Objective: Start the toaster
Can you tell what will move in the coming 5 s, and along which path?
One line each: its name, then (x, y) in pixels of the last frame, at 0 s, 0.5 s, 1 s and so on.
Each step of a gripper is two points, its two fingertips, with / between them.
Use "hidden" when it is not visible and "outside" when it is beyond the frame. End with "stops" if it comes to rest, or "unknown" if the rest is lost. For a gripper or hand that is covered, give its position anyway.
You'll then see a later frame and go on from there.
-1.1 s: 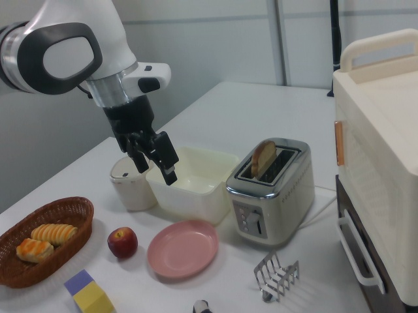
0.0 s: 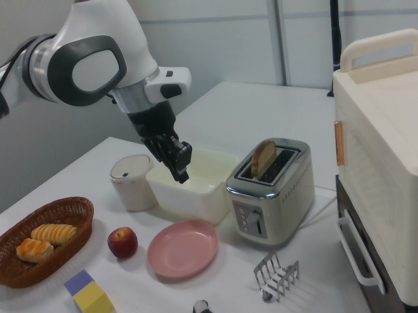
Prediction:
toaster lever: (253, 218) (253, 218) (253, 218) (253, 218) (253, 218) (253, 219) (253, 219) (254, 222) (254, 224) (255, 228) (256, 232)
slice of bread: (264, 162) (264, 162) (264, 162) (264, 162) (264, 162) (264, 162) (264, 162) (264, 164) (264, 165) (264, 168) (264, 172)
gripper: (186, 181)/(181, 179) (195, 184)/(195, 184) (219, 194)/(219, 194) (235, 204)/(235, 204) (248, 215)/(247, 215) (251, 221)/(251, 221) (254, 219)/(254, 219) (253, 221)/(252, 221) (254, 220)/(254, 220) (255, 224)/(255, 224) (258, 231)/(257, 231)

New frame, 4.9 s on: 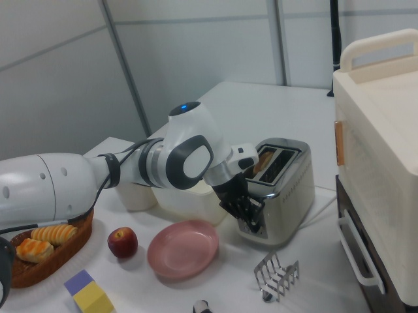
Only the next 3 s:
toaster lever: (256, 232) (257, 234) (257, 235) (255, 226) (253, 217) stops
slice of bread: (264, 171) (264, 172) (264, 173) (264, 166) (264, 160) stops
gripper: (257, 230)/(257, 230) (258, 233)/(258, 233) (259, 234)/(258, 234) (260, 231)/(260, 231) (238, 197)/(238, 197) (180, 172)/(179, 172) (173, 174)/(172, 173)

